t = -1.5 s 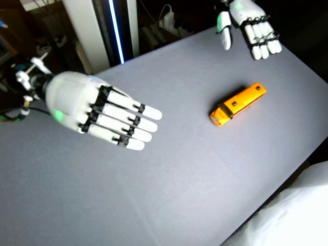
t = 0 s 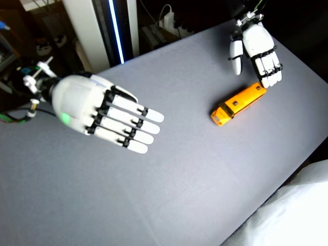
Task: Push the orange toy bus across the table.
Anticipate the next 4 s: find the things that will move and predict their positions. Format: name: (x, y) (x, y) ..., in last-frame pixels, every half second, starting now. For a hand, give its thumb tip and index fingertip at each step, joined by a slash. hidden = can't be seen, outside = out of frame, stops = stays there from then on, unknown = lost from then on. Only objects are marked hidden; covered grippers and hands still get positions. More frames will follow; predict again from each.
orange toy bus: (238, 104) (238, 104) (239, 104) (238, 104) (228, 111) (201, 129) (174, 146) (150, 162) (132, 173)
left robot hand: (136, 104)/(162, 119) (136, 103)/(161, 118) (135, 104)/(161, 120) (135, 104)/(160, 120) (135, 104)/(161, 119) (135, 104)/(161, 117) (131, 102)/(159, 113) (117, 89)/(153, 94) (116, 67)/(152, 67)
right robot hand: (238, 73)/(266, 86) (238, 73)/(267, 86) (241, 72)/(269, 85) (240, 74)/(264, 86) (233, 76)/(258, 88) (231, 71)/(257, 85) (230, 63)/(259, 76) (233, 41)/(272, 48) (232, 31)/(276, 35)

